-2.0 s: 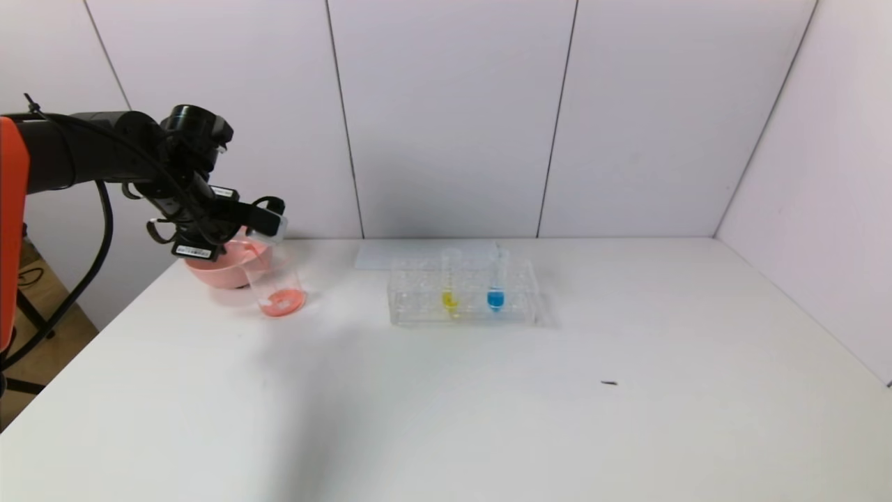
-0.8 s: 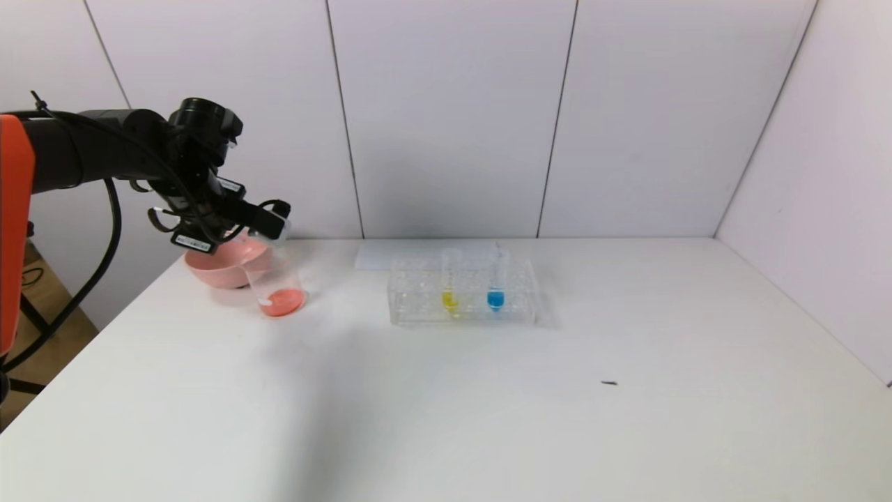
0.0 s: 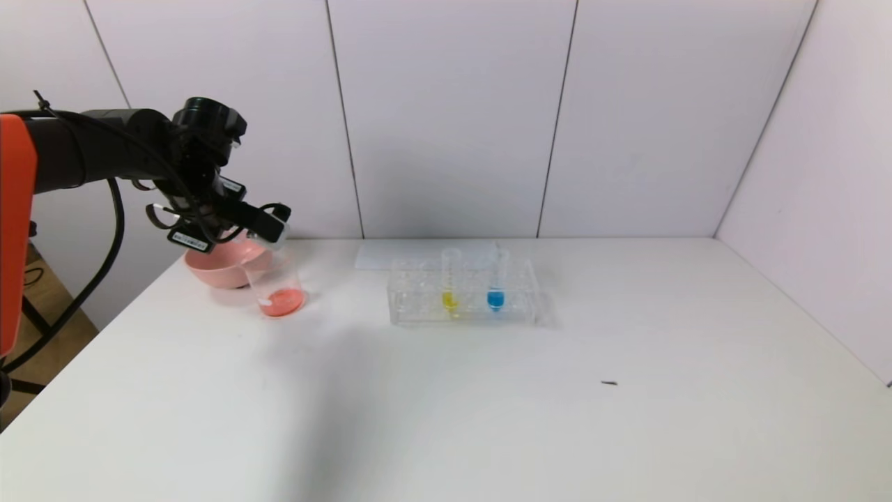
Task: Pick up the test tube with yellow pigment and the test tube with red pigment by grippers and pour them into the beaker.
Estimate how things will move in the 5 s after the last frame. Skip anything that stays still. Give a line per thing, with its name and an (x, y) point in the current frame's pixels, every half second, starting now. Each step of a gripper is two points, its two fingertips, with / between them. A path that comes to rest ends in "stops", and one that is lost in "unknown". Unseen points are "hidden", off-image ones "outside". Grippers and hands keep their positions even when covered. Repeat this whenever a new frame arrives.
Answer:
clear test tube with red pigment residue: (229, 227) (230, 227) (228, 226) (227, 228) (225, 230) (221, 235) (214, 234) (213, 223) (211, 216) (215, 210) (209, 206)
robot's left gripper: (224, 224)/(217, 236) (226, 224)/(219, 236) (227, 222)/(220, 234) (227, 225)/(223, 238) (234, 225)/(234, 239) (232, 226)/(234, 239) (222, 225)/(228, 236) (215, 215)/(226, 224) (211, 203)/(225, 207) (211, 195)/(225, 198) (203, 196)/(218, 198)

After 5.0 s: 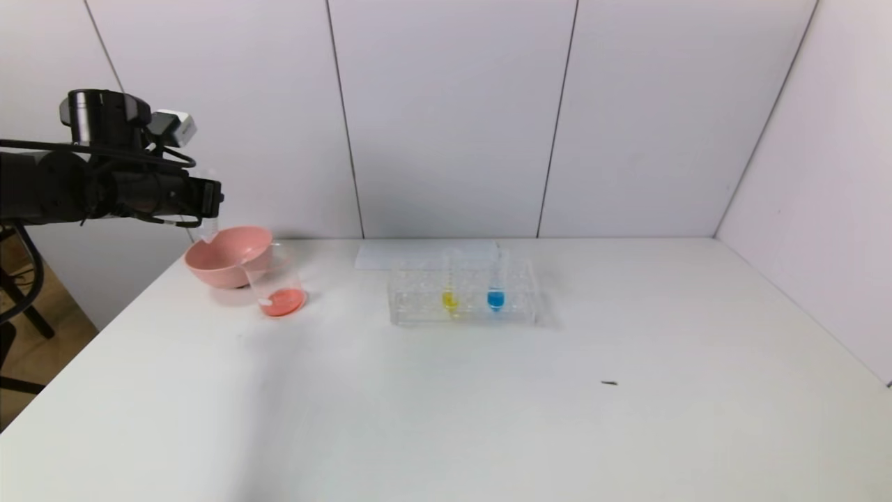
clear test tube with red pigment residue: (209, 206) (222, 201) (229, 211) (225, 220) (229, 231) (231, 236) (231, 242) (235, 254) stops
robot's left gripper: (203, 196)/(218, 198) (213, 187)/(226, 188) (220, 198)/(233, 198) (217, 212)/(229, 210) (221, 224)/(233, 223) (223, 229)/(235, 227) (223, 233)/(235, 231) (210, 235)/(248, 230) (200, 228)/(250, 222) (184, 202)/(238, 196) (170, 177)/(231, 176)

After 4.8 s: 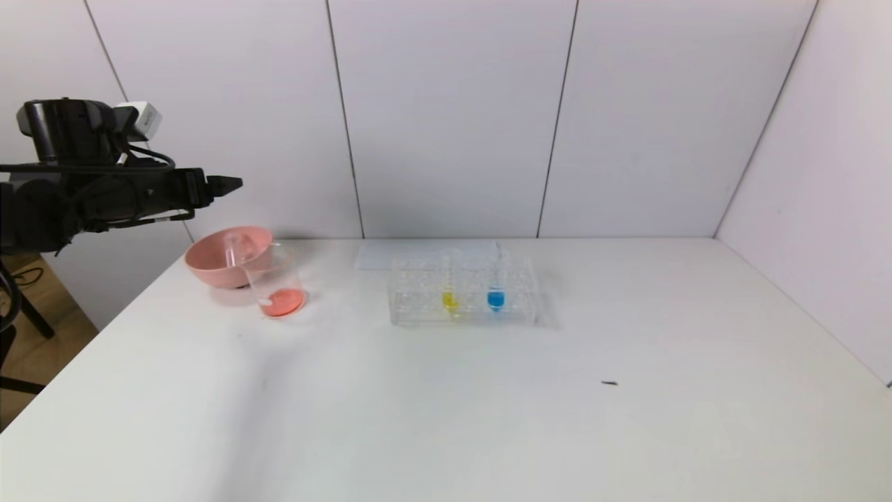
robot's left gripper: (179, 187)/(236, 183) (159, 164)/(224, 165) (172, 159)/(240, 169) (197, 177)/(263, 185) (217, 195)/(282, 204) (253, 211)/(315, 222) (266, 221)/(327, 236) (281, 228)/(342, 246) (307, 241)/(365, 260) (330, 238)/(384, 256) (351, 237)/(402, 254)

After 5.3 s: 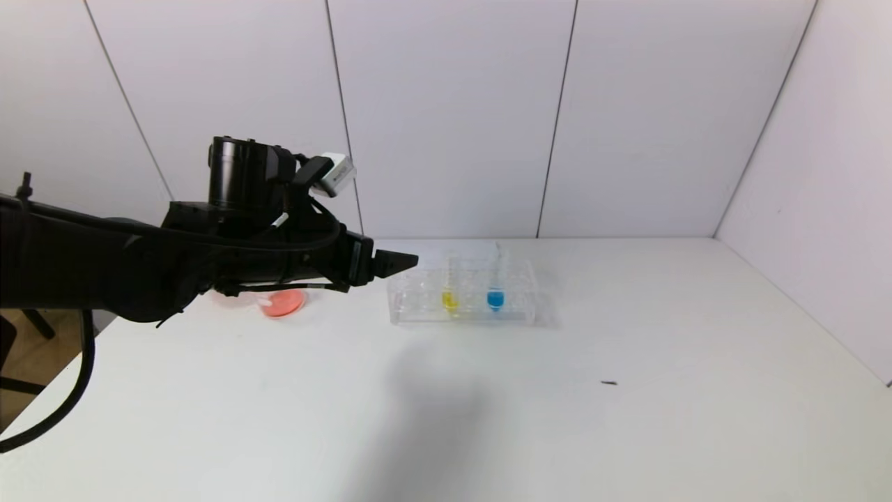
robot's left gripper: (360, 241)/(410, 258) (380, 243)/(427, 260) (395, 249)/(441, 265) (411, 249)/(455, 265) (421, 252)/(465, 270) (421, 258)/(466, 274) (430, 255)/(474, 272) (431, 262)/(475, 279) (432, 262)/(475, 279) (437, 263)/(472, 278) (450, 269)/(460, 274)

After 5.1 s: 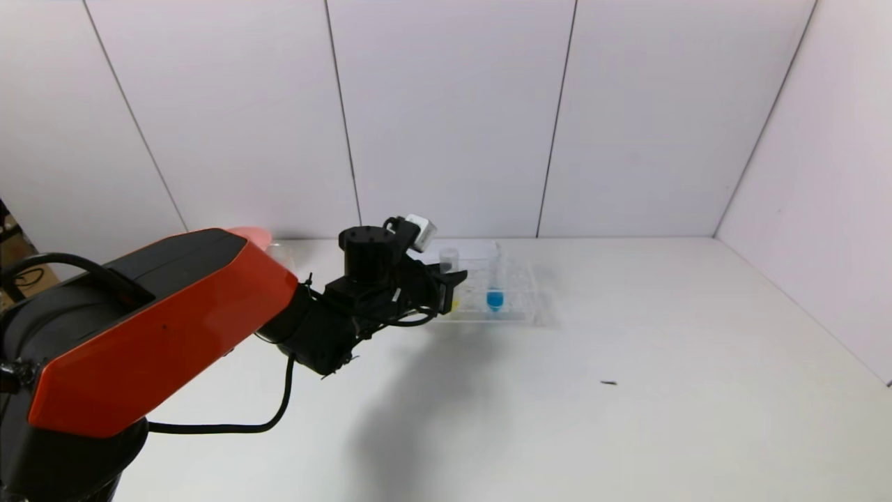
test tube with yellow pigment: (450, 282) (450, 279) (450, 269) (451, 256) (451, 242) (446, 230) (417, 209) (375, 189) (337, 179) (305, 176) (275, 180)
robot's left gripper: (450, 269)/(460, 273) (450, 266)/(460, 271) (451, 257)/(461, 262) (453, 244)/(464, 249) (454, 228)/(466, 233) (447, 217)/(459, 223) (416, 195)/(428, 200) (379, 175)/(391, 179) (333, 168)/(346, 172) (304, 164)/(317, 167) (273, 166)/(286, 169)

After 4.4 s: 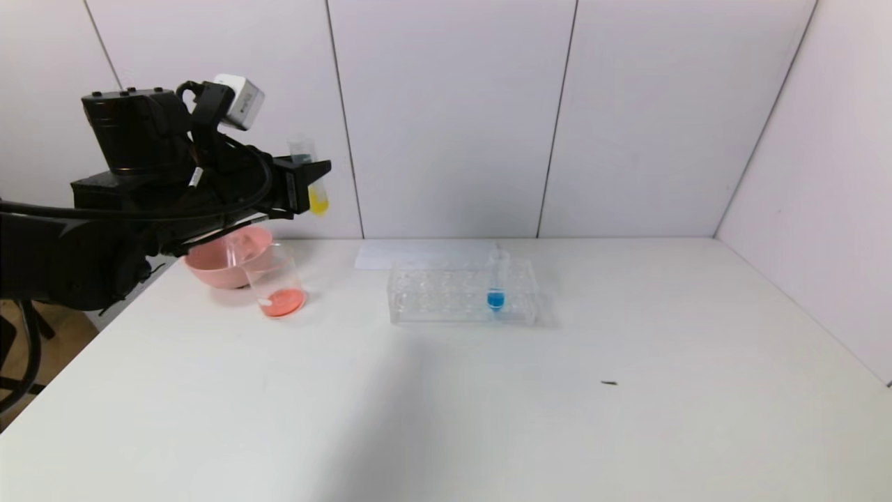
test tube with yellow pigment: (311, 176) (281, 180) (251, 183) (221, 187) (195, 192) (181, 199) (185, 205) (190, 212) (192, 214) (194, 224) (196, 231)
robot's left gripper: (309, 163)/(323, 166) (279, 166)/(292, 168) (249, 170)/(262, 172) (220, 173)/(234, 175) (192, 180)/(206, 181) (180, 187)/(194, 188) (185, 193)/(198, 194) (191, 201)/(204, 202) (193, 201)/(206, 203) (197, 215)/(210, 217) (200, 219)/(212, 221)

